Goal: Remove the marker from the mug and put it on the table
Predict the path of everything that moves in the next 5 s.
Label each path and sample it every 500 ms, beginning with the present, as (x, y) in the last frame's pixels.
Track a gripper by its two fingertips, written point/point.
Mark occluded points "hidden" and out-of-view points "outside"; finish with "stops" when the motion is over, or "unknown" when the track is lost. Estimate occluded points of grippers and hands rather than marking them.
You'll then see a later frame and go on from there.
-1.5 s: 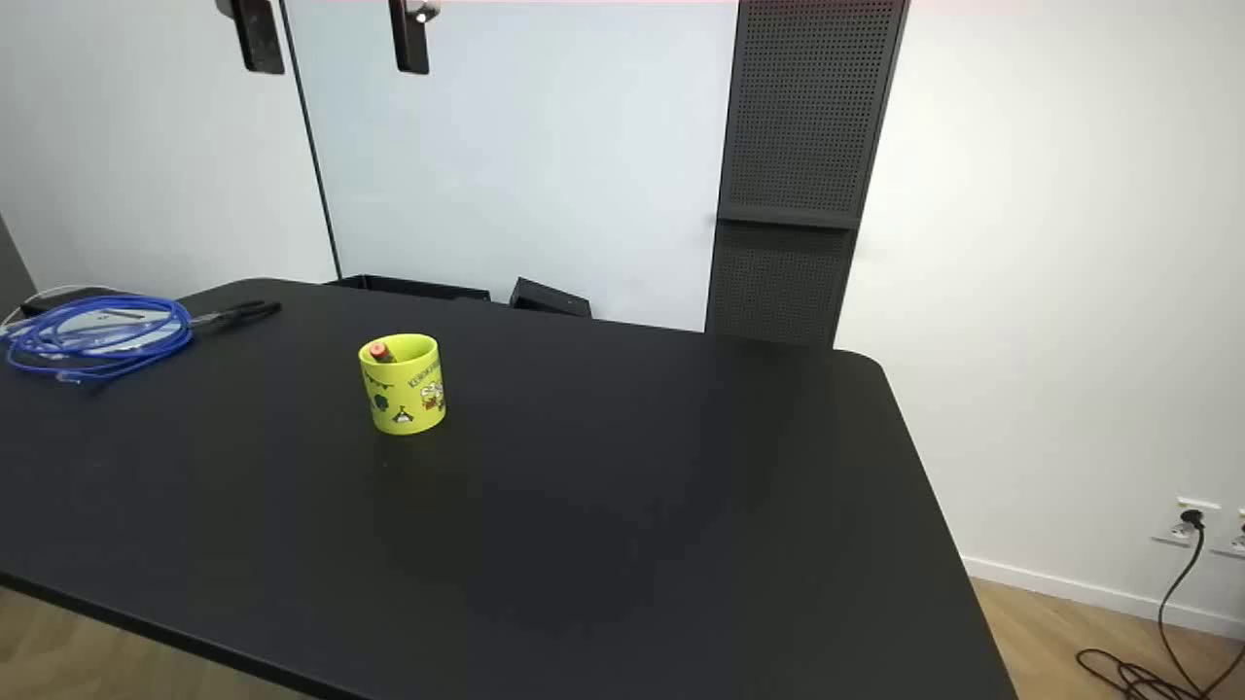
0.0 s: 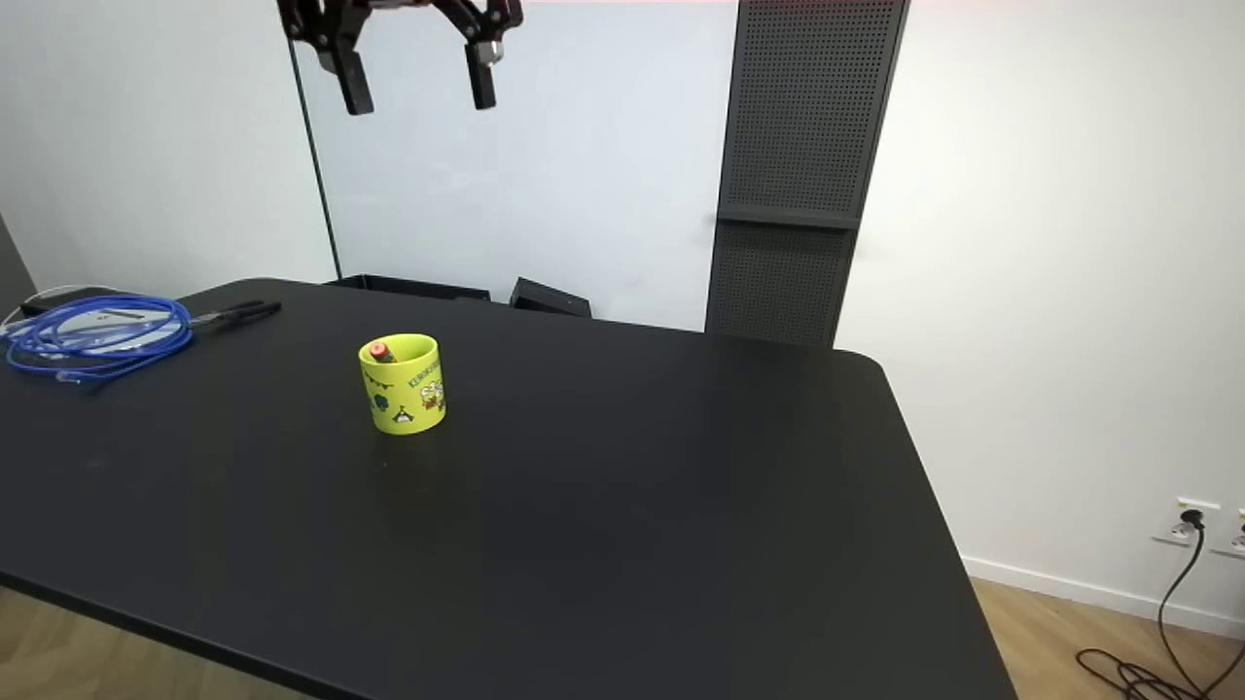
red-capped marker: (397, 381) (397, 381) (397, 381) (397, 381) (397, 381) (397, 381) (397, 381) (395, 381) (391, 374) (377, 318) (364, 262)
gripper: (483, 106)/(368, 111) (460, 191)/(362, 194) (430, 243)/(336, 246) (425, 271)/(334, 282) (418, 284)/(328, 291) (412, 307)/(327, 316) (412, 331)/(328, 340) (405, 352)/(340, 357) (384, 359)/(363, 360) (385, 332)/(365, 332) (358, 248)/(337, 247)

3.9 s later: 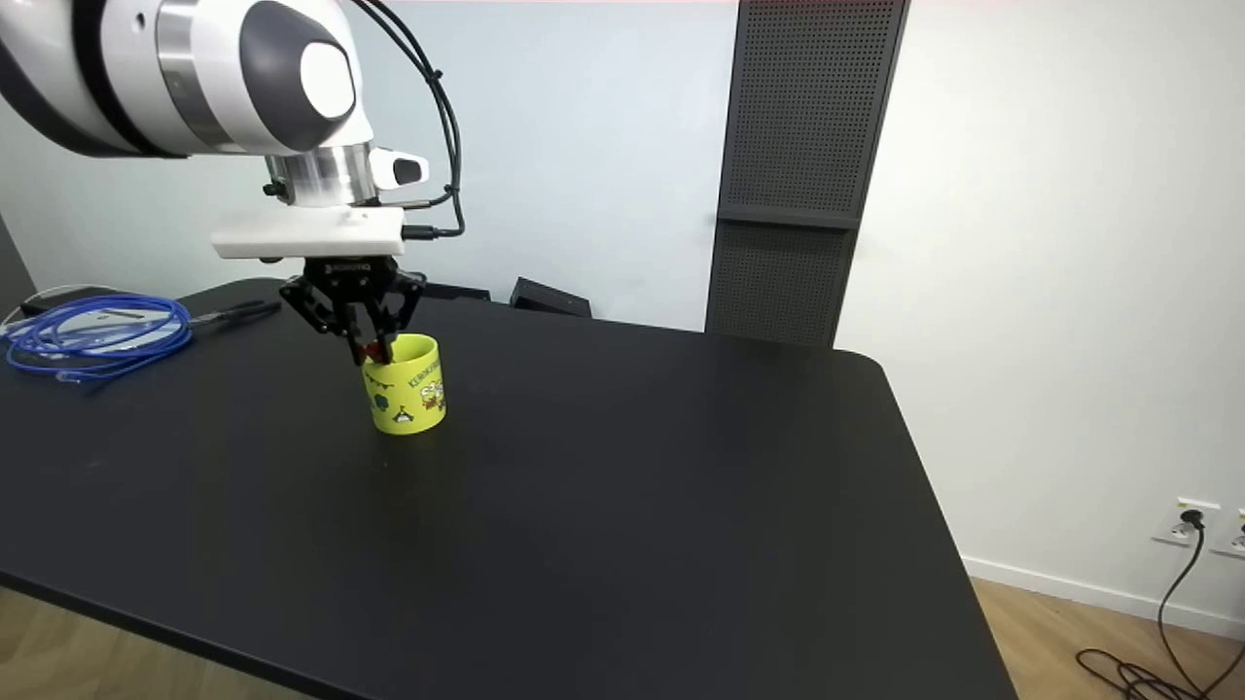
red-capped marker: (393, 381) (379, 325) (365, 269) (387, 254) (431, 266) (466, 284) (467, 321) (479, 340) (473, 348) (466, 368) (459, 388)
gripper: (388, 360)/(361, 361) (387, 339)/(367, 339) (360, 261)/(340, 260) (355, 207)/(333, 206) (416, 225)/(396, 223) (470, 275)/(452, 272) (468, 310)/(449, 304) (488, 337)/(470, 330) (478, 342)/(461, 336) (469, 353)/(454, 345) (498, 372)/(457, 350)

